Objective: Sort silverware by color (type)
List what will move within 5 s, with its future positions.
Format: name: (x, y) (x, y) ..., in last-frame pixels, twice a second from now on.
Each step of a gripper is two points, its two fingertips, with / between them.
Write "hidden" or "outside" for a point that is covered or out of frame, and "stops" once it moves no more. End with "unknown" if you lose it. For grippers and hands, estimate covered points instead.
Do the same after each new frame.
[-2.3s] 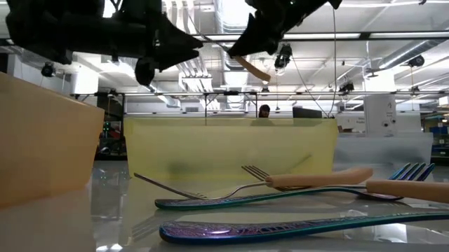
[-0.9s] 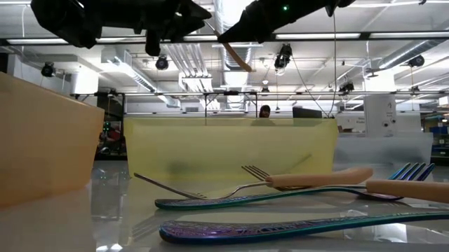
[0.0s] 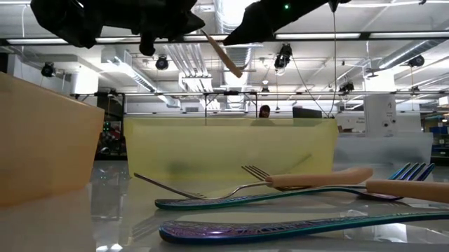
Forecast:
fork with wooden handle: (216, 46) (195, 47) (125, 21) hidden hidden hidden hidden hidden hidden hidden hidden
robot's left gripper: (203, 23)/(203, 23) (198, 25)/(198, 25) outside outside outside outside outside outside outside outside outside
robot's right gripper: (226, 45)/(228, 44) (268, 46)/(269, 47) (276, 44)/(277, 46) (281, 63)/(282, 63) (284, 78)/(284, 77) (289, 86)/(289, 86) (309, 95)/(309, 95) (357, 76)/(354, 81) outside outside outside

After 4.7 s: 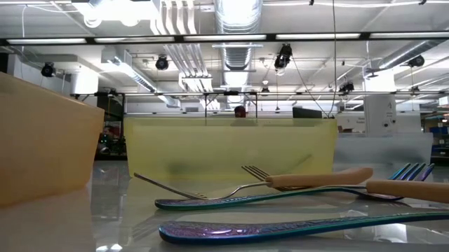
silver metal fork: hidden hidden (441, 138) (402, 116) (367, 112) hidden hidden hidden hidden hidden hidden
robot's left gripper: outside outside outside outside outside outside (140, 1)/outside (111, 46)/(112, 44) outside outside outside
robot's right gripper: outside outside outside (412, 109)/(412, 109) (363, 109)/(363, 109) (357, 129)/(358, 128) (351, 114)/(353, 115) (353, 85)/(351, 90) (416, 61)/(402, 72) (370, 116)/(357, 122) (324, 157)/(309, 157)

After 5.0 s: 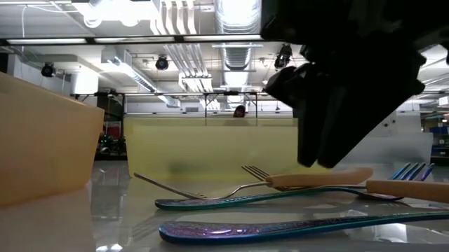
fork with wooden handle: (264, 183) (262, 180) (261, 180) (259, 177) (284, 90) (295, 22) (274, 15) (253, 7) (241, 3) (243, 2) (245, 2)
fork with wooden handle: (375, 187) (368, 186) (366, 185) (365, 182) (369, 185) (372, 188) stops
iridescent utensil with patterned handle: (323, 225) (320, 226) (319, 226) (314, 226) (308, 227) stops
robot's right gripper: (324, 157)/(309, 157) (310, 167)/(298, 163) (300, 168)/(289, 164) (301, 204)/(291, 197) (312, 151)/(308, 150) outside outside outside outside stops

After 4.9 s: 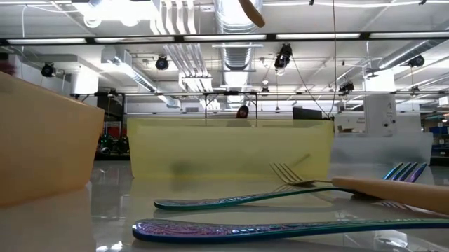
fork with wooden handle: (244, 2) (250, 1) (234, 1) (219, 1) hidden hidden hidden (245, 2) (138, 1) hidden hidden

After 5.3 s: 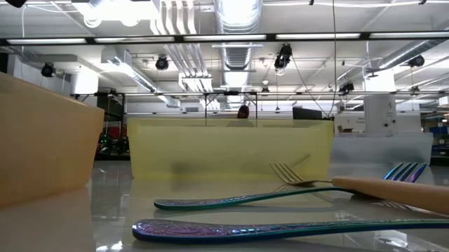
fork with wooden handle: (372, 188) (372, 188) (372, 188) (372, 188) (374, 188) (374, 175) (360, 145) (325, 27) (311, 3) (286, 2) (258, 4)
iridescent fork: (295, 193) (295, 193) (295, 193) (295, 193) (295, 193) (301, 193) (316, 193) stops
iridescent utensil with patterned handle: (305, 228) (305, 228) (305, 228) (305, 228) (310, 227) (347, 225) (409, 227) (421, 228) stops
robot's right gripper: outside (321, 18)/(317, 22) (324, 81)/(327, 86) (330, 134)/(338, 137) (319, 166)/(328, 165) (330, 185)/(336, 183) (326, 171)/(326, 171) (259, 11)/(259, 12) outside outside outside

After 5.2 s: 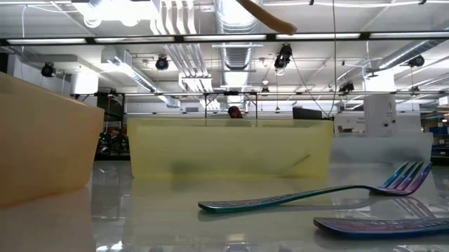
fork with wooden handle: (247, 4) (243, 8) (256, 6) (279, 4) (280, 14) (282, 23) (271, 29) (257, 35) (255, 35) (258, 34) (261, 34)
robot's left gripper: outside outside outside outside outside (177, 21)/(180, 17) (202, 19)/(205, 13) (211, 20)/(212, 12) (224, 17)/(227, 9) (230, 11)/(231, 7) (229, 12)/(229, 12)
robot's right gripper: outside outside outside outside (260, 1)/(260, 1) (266, 20)/(266, 20) (275, 29)/(276, 29) (242, 27)/(242, 27) (242, 30)/(242, 30) (243, 28)/(243, 28) (243, 27)/(245, 25)

